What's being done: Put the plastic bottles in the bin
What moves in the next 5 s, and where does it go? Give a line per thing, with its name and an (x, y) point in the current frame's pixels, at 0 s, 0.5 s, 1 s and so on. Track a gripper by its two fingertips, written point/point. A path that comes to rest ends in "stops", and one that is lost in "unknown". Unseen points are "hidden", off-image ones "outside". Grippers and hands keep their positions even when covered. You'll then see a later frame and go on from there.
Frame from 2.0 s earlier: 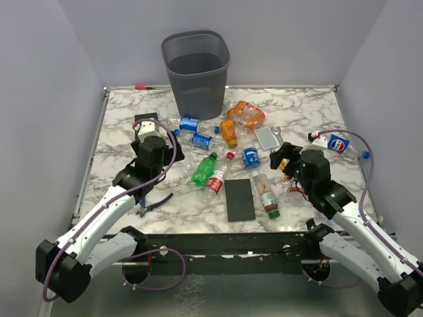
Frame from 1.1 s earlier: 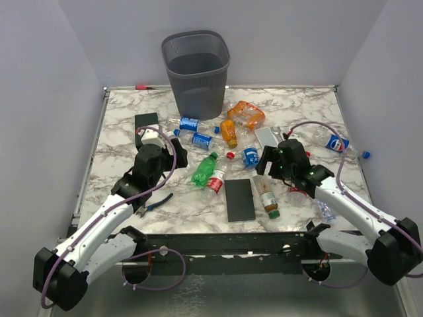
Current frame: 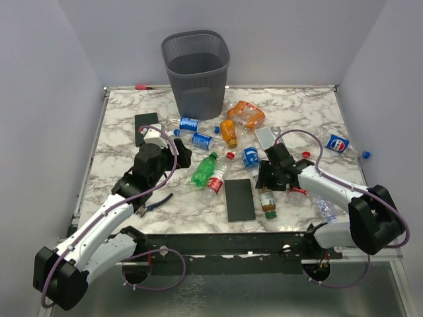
coffee bottle with green cap: (266, 195) (266, 173) (253, 150) (250, 144) (250, 143) (242, 151) (236, 174) (234, 176) (233, 174) (243, 161) (273, 148)
robot's left gripper: (169, 152)/(191, 151) (172, 150)/(193, 150) (226, 160)/(235, 170) (237, 163)/(247, 175) (241, 166)/(244, 171) (228, 163)/(233, 171) (213, 168)/(213, 177) (217, 161)/(212, 166) (221, 156)/(216, 160) (221, 146)/(212, 164) (225, 130)/(245, 155)
robot's right gripper: (258, 187)/(270, 188) (259, 159)/(269, 160) (249, 138)/(253, 138) (254, 134)/(253, 133) (253, 135)/(251, 134) (259, 134)/(269, 128) (255, 142)/(273, 130) (242, 173)/(253, 159) (233, 193)/(242, 182) (242, 183)/(250, 174) (259, 168)/(268, 161)

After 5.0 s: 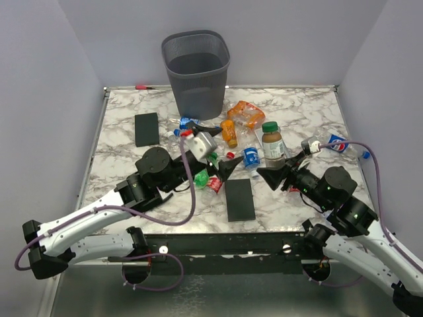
coffee bottle with green cap: (273, 148) (270, 146) (266, 140) (261, 133) (257, 126) (214, 71) (185, 58) hidden hidden (190, 83) hidden
robot's left gripper: (225, 131)/(244, 156) (261, 108)/(276, 114) (268, 117)/(276, 120) (271, 124)/(277, 126) (261, 112)/(268, 115) (204, 39)/(216, 41) (177, 35)/(187, 35) (170, 33)/(181, 31) (173, 58)/(182, 56) (166, 40)/(194, 36) (168, 80)/(195, 81)
robot's right gripper: (259, 168)/(268, 161) (253, 164)/(262, 157) (252, 164)/(261, 158) (251, 164)/(260, 158) (256, 166)/(272, 155) (281, 168)/(295, 159) (269, 176)/(286, 173) (268, 180)/(284, 177) (270, 180)/(286, 178) (275, 178)/(292, 177) (271, 171)/(291, 172)

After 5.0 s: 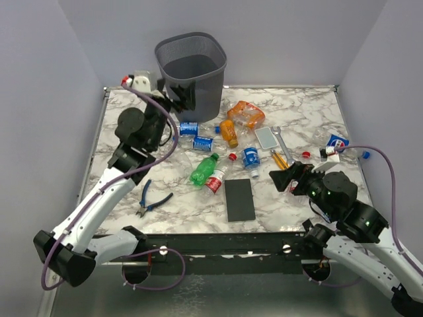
Pocari Sweat bottle with white cap: (249, 151) (249, 151) (249, 151) (249, 151) (249, 151) (249, 151) (250, 150) (246, 156) (243, 161) stops
robot's left gripper: (167, 78)/(194, 79) (172, 144)/(194, 144) (171, 149)/(192, 149) (174, 150)/(195, 150) (176, 151)/(197, 151) (176, 151)/(197, 151) (176, 151)/(197, 151) (183, 146)/(204, 152) (218, 157)/(224, 181) (232, 137)/(230, 158) (238, 143)/(231, 162)
robot's right gripper: (271, 171)/(291, 172) (261, 166)/(284, 170) (268, 157)/(286, 165) (253, 165)/(267, 167) (250, 172)/(262, 173) (250, 174)/(259, 174) (252, 173)/(258, 173) (256, 171)/(262, 171) (255, 191)/(260, 190) stops

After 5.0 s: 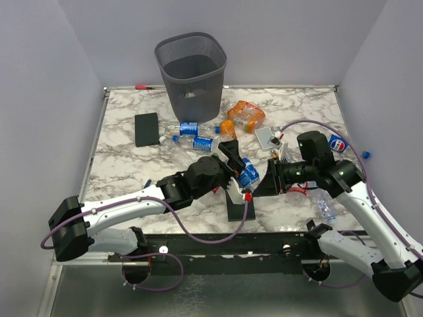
Pocari Sweat bottle with white cap: (241, 164) (236, 163) (236, 161) (239, 159) (204, 126) (213, 122) (227, 123) (228, 123) (233, 122) (238, 128) (238, 129)
robot's left gripper: (238, 143)/(231, 162) (238, 147)/(234, 157) (236, 145)/(235, 156) (240, 158)/(247, 171) (226, 128)/(233, 134) (238, 127)/(243, 133) (247, 133)/(252, 137) (248, 134)/(253, 138) (238, 129)/(247, 138) (204, 90)/(220, 99) (222, 94)/(237, 97)
robot's right gripper: (254, 194)/(257, 192) (253, 194)/(255, 192) (255, 183)/(263, 173) (272, 164)/(284, 152) (256, 170)/(264, 158) (254, 171)/(260, 157) (239, 167)/(244, 152) (230, 163)/(234, 154) (235, 162)/(238, 153) (240, 167)/(244, 157) (240, 167)/(244, 158)

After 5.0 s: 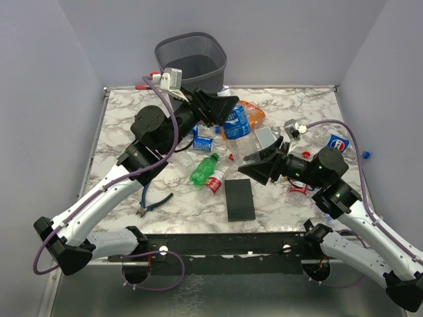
Pocari Sweat bottle with white cap: (238, 129) (232, 119) (208, 61) (178, 42) (192, 86) hidden hidden hidden (187, 81) stops
clear water bottle with red cap: (300, 180) (300, 180) (300, 180) (300, 180) (300, 180) (300, 180) (300, 179) (300, 179) (297, 170) (292, 147) (270, 149)
robot's left gripper: (222, 94)/(237, 97) (230, 94)/(234, 95) (187, 32)/(195, 32) (165, 13)/(172, 12) (166, 19)/(194, 16) (202, 60)/(233, 65) (188, 150)/(211, 155) (189, 157)/(210, 162) (189, 157)/(211, 163) (189, 157)/(210, 163) (202, 144)/(217, 149)
robot's right gripper: (240, 167)/(244, 158) (239, 173)/(246, 157) (271, 173)/(281, 158) (266, 175)/(281, 167) (267, 172)/(284, 166) (270, 160)/(290, 157) (278, 154)/(300, 164) (292, 170)/(312, 184) (289, 172)/(306, 184) (287, 148)/(297, 152) (272, 158)/(276, 150)

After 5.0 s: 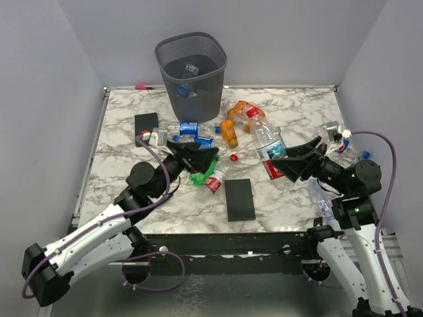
clear water bottle with red cap: (270, 149) (268, 155) (270, 157) (267, 157) (248, 150) (242, 147) (244, 147) (242, 151) (237, 148) (235, 138) (235, 127)
robot's left gripper: (202, 143)/(218, 148) (244, 115)/(255, 120) (256, 118)/(260, 120) (256, 119)/(258, 120) (239, 116)/(241, 119) (233, 112)/(236, 116) (241, 109)/(244, 113) (240, 112)/(245, 120) (236, 110)/(242, 117) (241, 114)/(243, 117) (227, 84)/(232, 88)
robot's right gripper: (272, 158)/(276, 150) (271, 165)/(274, 155) (271, 166)/(274, 157) (269, 171)/(274, 156) (268, 167)/(274, 153) (259, 161)/(264, 150) (240, 162)/(247, 151) (237, 165)/(241, 157) (231, 162)/(235, 153) (230, 161)/(235, 153) (249, 163)/(260, 146)

